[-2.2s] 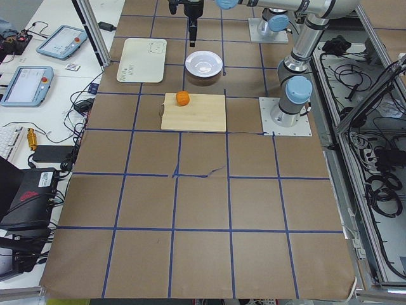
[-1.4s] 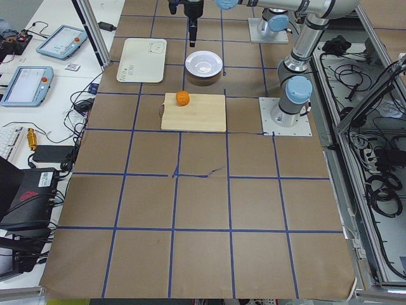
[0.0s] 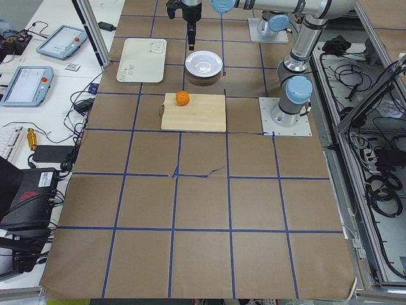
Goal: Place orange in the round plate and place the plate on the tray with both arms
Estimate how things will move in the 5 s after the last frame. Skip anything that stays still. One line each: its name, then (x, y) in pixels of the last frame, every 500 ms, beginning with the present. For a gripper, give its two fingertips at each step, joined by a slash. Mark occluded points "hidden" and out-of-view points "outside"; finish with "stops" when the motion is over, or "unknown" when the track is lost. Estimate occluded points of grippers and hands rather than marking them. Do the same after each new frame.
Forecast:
orange: (183, 98) (182, 98) (182, 99) (182, 98) (183, 92) (185, 85) (201, 62) (208, 63) stops
right gripper: (191, 50)/(192, 45) (188, 69)/(189, 63) (186, 87)/(186, 82) (184, 100)/(183, 94) (184, 95)/(184, 89) (184, 90)/(185, 83) (199, 67)/(200, 60) (204, 67)/(204, 60) (199, 55)/(200, 50) (193, 42)/(193, 37) (192, 43)/(192, 39)

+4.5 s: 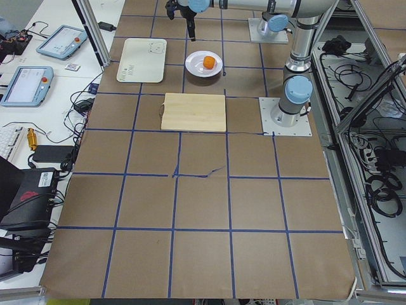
orange: (209, 62) (208, 63) (208, 65) (207, 65) (207, 65) (207, 65) (194, 60) (177, 53) (159, 47) (146, 49) (138, 53)
white round plate: (204, 64) (204, 64) (204, 64) (204, 64) (204, 64) (204, 64) (193, 59) (179, 54) (165, 48) (153, 50) (145, 55)
left gripper: outside outside (196, 42)/(196, 37) (193, 52)/(193, 47) (194, 57)/(194, 53) (196, 59)/(196, 55) (187, 54)/(187, 51) (174, 47)/(174, 44) (161, 39)/(161, 37) (149, 42)/(149, 39) (142, 47)/(142, 44)

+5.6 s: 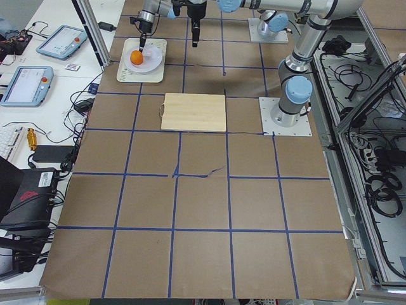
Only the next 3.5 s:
left gripper: (140, 52)/(141, 48) (139, 42)/(139, 38) outside outside outside outside outside outside

